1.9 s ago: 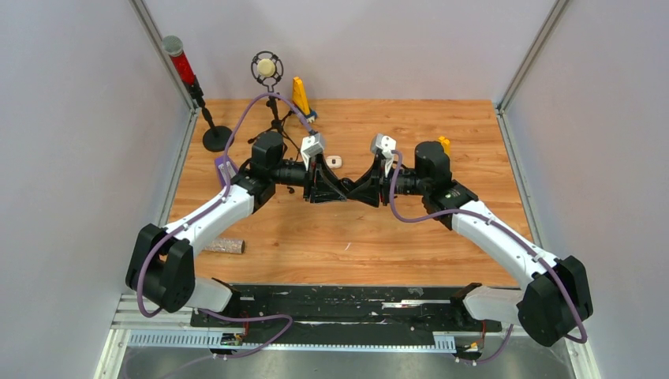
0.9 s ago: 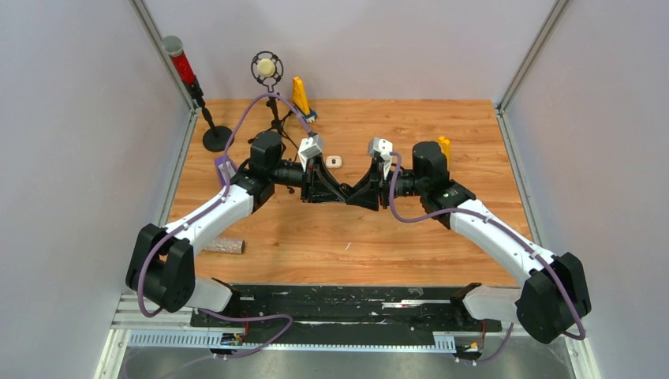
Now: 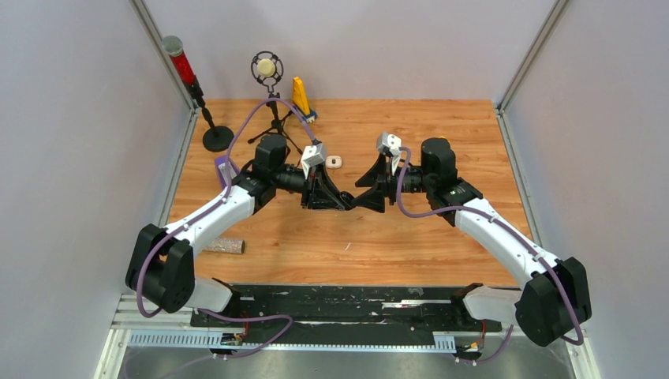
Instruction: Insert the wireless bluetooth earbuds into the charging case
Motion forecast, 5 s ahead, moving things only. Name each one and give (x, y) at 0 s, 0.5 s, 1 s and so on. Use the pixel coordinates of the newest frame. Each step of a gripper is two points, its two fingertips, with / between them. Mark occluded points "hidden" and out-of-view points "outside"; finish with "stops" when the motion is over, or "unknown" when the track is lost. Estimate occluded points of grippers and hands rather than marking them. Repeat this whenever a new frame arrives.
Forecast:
robot's right gripper: (351, 201)/(354, 184) (350, 203)/(353, 185) (350, 200)/(355, 181) (355, 188)/(364, 169) (382, 174)/(396, 150) (391, 199)/(400, 182) (386, 193)/(394, 183) (383, 206)/(392, 196) (381, 205)/(390, 195) (382, 201)/(392, 191) (376, 204)/(384, 196)

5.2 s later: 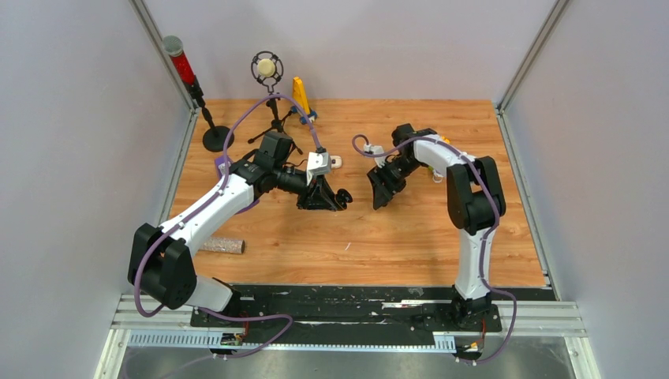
robot's right gripper: (375, 207)/(383, 199) (379, 214)/(387, 206) (370, 198)/(379, 192) (374, 210)/(385, 204) (377, 213)/(387, 207) (376, 199)/(386, 191) (379, 207)/(387, 200) (383, 209)/(390, 201) (388, 198)/(388, 184) (389, 202)/(386, 187) (389, 210)/(386, 195)

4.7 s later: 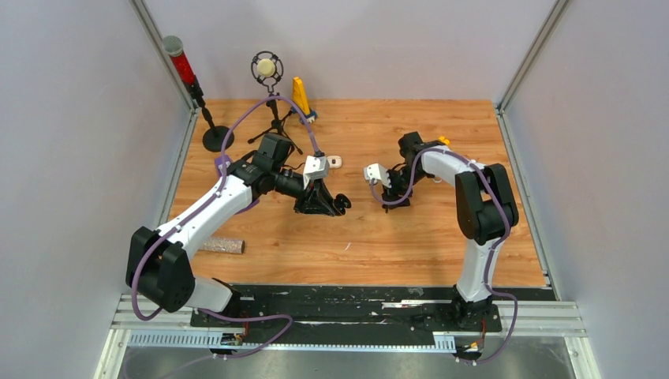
black wireless earbud: (386, 207) hidden hidden hidden hidden hidden hidden hidden hidden (374, 185) (363, 191)
robot's right gripper: (390, 207)/(387, 193) (387, 213)/(385, 199) (389, 216)/(387, 203) (387, 207)/(385, 197) (387, 208)/(384, 199) (386, 209)/(383, 201) (383, 207)/(381, 202) (381, 211)/(380, 207) (385, 197)/(385, 192) (379, 189)/(378, 185) (369, 192)/(368, 190)

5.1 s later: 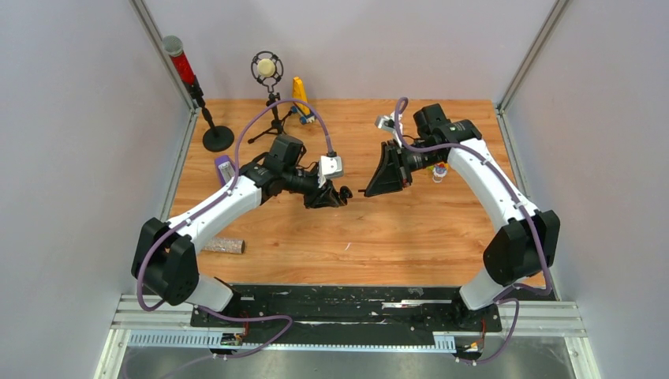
black charging case: (345, 195) (345, 197) (345, 199) (346, 196) (346, 197) (346, 198) (346, 199) (345, 200) (322, 184) (300, 169) (293, 170)
black wireless earbud: (362, 192) (356, 196) (350, 201) (350, 201) (350, 200) (350, 200) (356, 215) (363, 233) (356, 232) (349, 232) (348, 231)
robot's left gripper: (339, 199)/(340, 205) (338, 201)/(339, 207) (340, 204)/(340, 211) (343, 199)/(343, 205) (344, 202)/(344, 208) (344, 203)/(343, 209) (343, 206)/(342, 212) (342, 206)/(342, 212) (334, 195)/(333, 201) (297, 173)/(299, 179) (287, 175)/(289, 181)
robot's right gripper: (367, 193)/(367, 190) (355, 205)/(355, 203) (351, 200)/(351, 199) (350, 199)/(350, 198) (350, 197)/(350, 196) (349, 197)/(349, 197) (347, 202)/(347, 201) (346, 202)/(348, 199) (363, 206)/(363, 194) (365, 220)/(363, 209) (356, 221)/(351, 213)

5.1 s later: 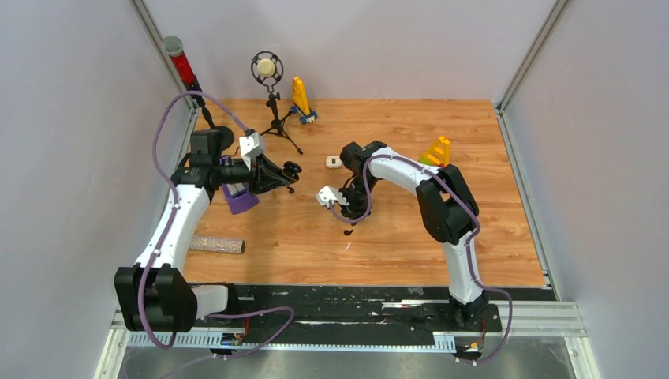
black charging case: (292, 171) (293, 171) (293, 171) (293, 170) (293, 170) (293, 170) (293, 168) (305, 158) (324, 143) (328, 142) hidden
robot's left gripper: (288, 176)/(289, 182) (288, 177)/(289, 183) (288, 176)/(290, 182) (288, 176)/(290, 182) (288, 175)/(290, 182) (288, 175)/(290, 182) (289, 176)/(290, 182) (300, 163)/(303, 167) (326, 148)/(329, 151) stops
robot's right gripper: (353, 224)/(348, 217) (351, 232)/(345, 223) (350, 233)/(344, 224) (351, 237)/(344, 230) (348, 236)/(342, 229) (347, 237)/(342, 232) (343, 233)/(340, 229) (353, 181)/(352, 176) (357, 118)/(360, 113) (338, 118)/(340, 113) (329, 129)/(331, 124)

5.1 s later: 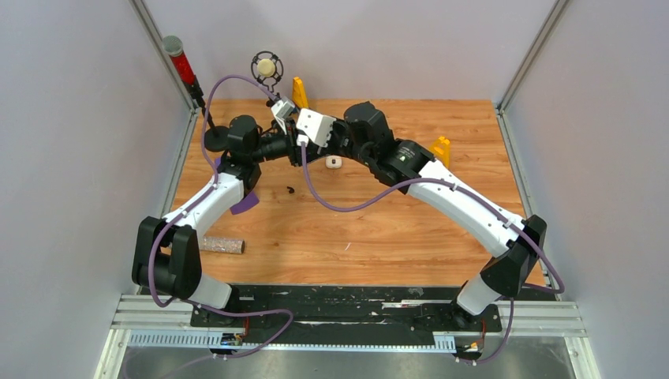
robot's left gripper: (328, 148)/(330, 151) (328, 148)/(330, 151) (328, 148)/(330, 151) (328, 152)/(330, 154) (327, 152)/(329, 155) (324, 147)/(326, 149) (315, 152)/(317, 156) (312, 170)/(313, 176) (311, 179)/(311, 185) stops
robot's right gripper: (329, 132)/(331, 126) (329, 136)/(331, 130) (326, 137)/(328, 131) (324, 144)/(325, 138) (324, 145)/(326, 139) (321, 161)/(323, 149) (374, 127)/(386, 110) (388, 126)/(405, 105) (395, 149)/(403, 128) (393, 161)/(398, 140) (381, 170)/(384, 148)

